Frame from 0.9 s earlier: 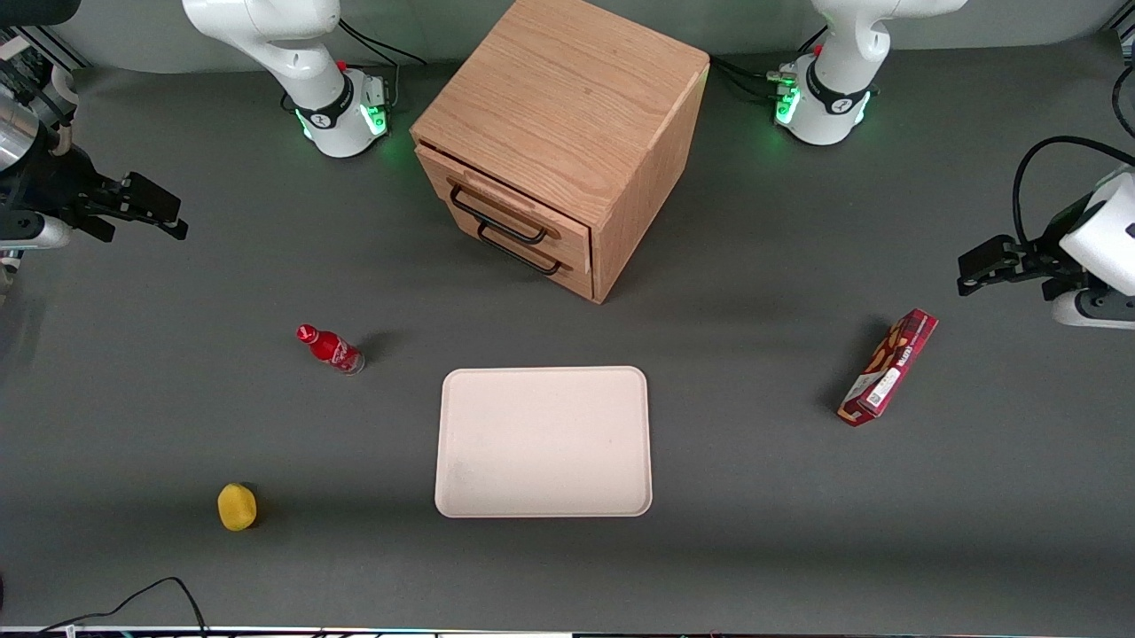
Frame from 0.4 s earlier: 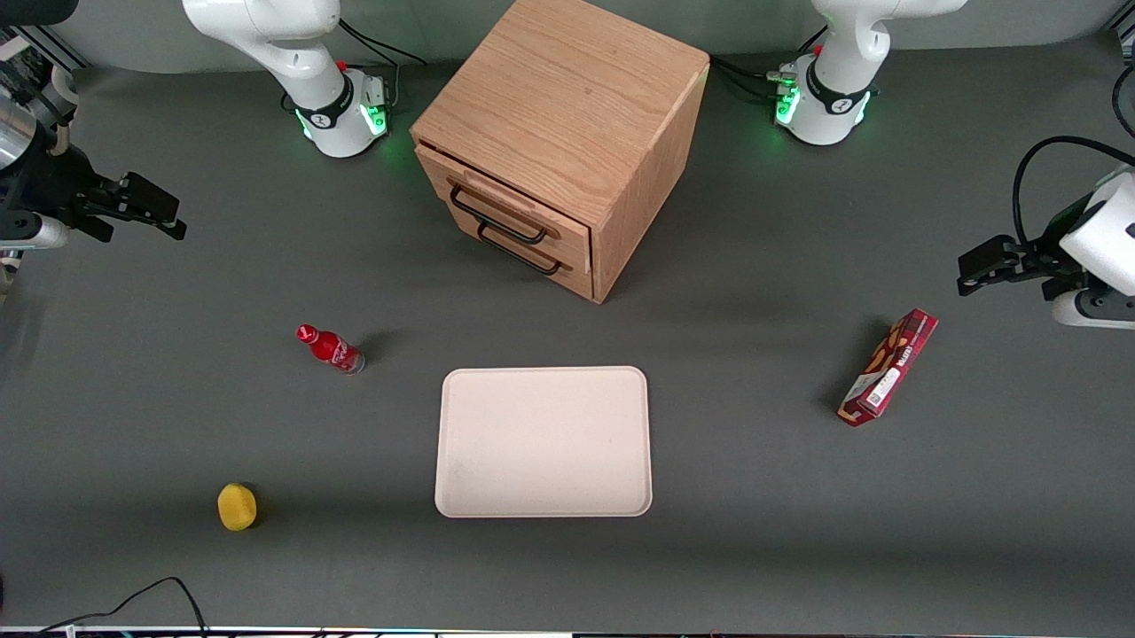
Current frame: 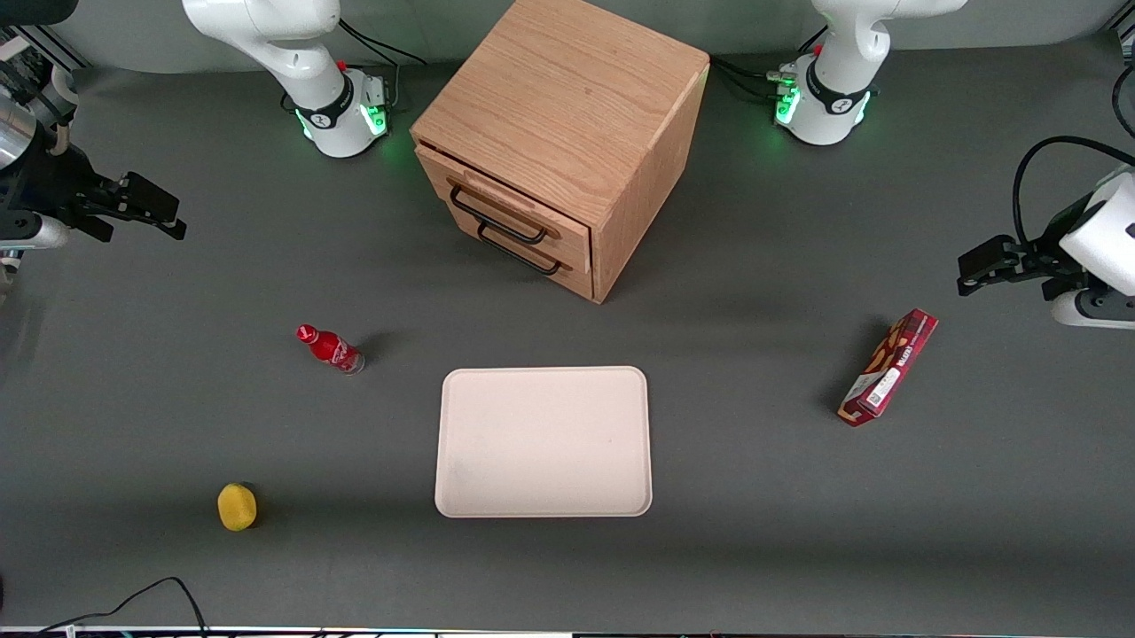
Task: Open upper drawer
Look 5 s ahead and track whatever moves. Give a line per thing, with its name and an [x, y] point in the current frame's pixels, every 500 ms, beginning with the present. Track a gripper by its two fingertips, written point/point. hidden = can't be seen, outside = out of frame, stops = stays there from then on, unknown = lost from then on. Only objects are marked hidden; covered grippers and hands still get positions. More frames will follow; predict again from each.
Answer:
wooden upper drawer with black handle: [544, 154] [544, 154] [544, 154] [544, 154] [544, 154] [544, 154] [544, 154] [544, 154] [538, 164] [527, 178] [516, 194]
gripper: [115, 237]/[182, 234] [125, 222]/[192, 218] [212, 199]/[281, 180] [322, 197]/[375, 150] [390, 238]/[422, 183] [447, 253]/[473, 200] [466, 256]/[493, 209] [475, 259]/[502, 214] [472, 265]/[500, 221] [461, 288]/[490, 244] [441, 313]/[471, 270]

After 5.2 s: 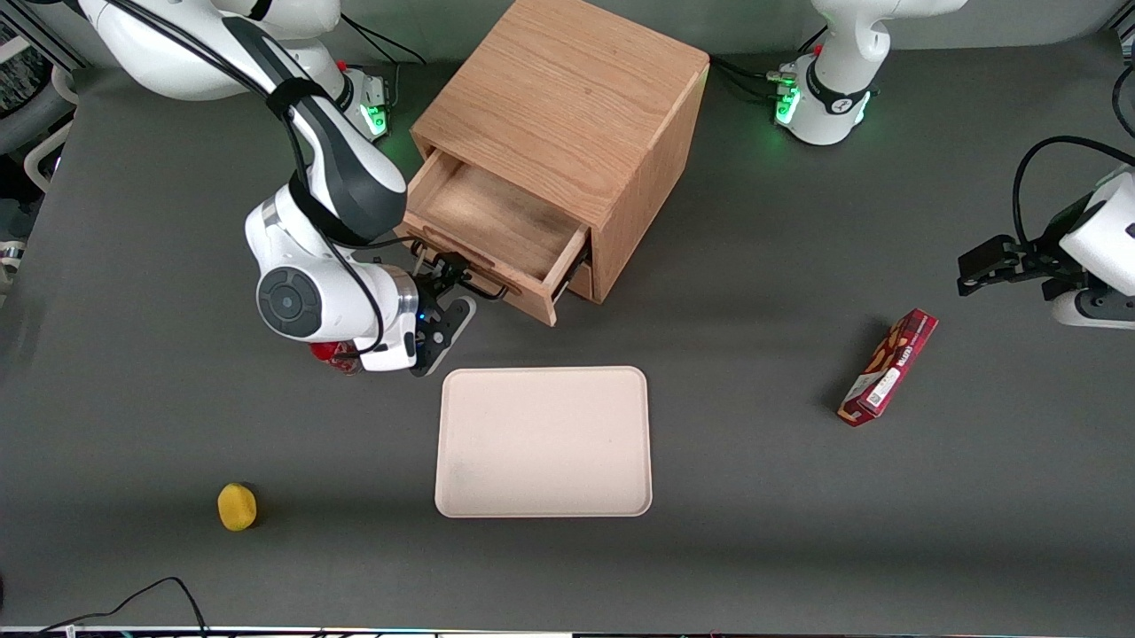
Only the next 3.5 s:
wooden upper drawer with black handle: [511, 202] [502, 214] [493, 226] [483, 241] [474, 254] stops
gripper: [436, 320]/[466, 277] [425, 333]/[456, 290] [418, 349]/[447, 305] [398, 368]/[427, 322] [375, 387]/[401, 338] [326, 396]/[358, 341] [233, 296]/[298, 257] [215, 236]/[283, 232]

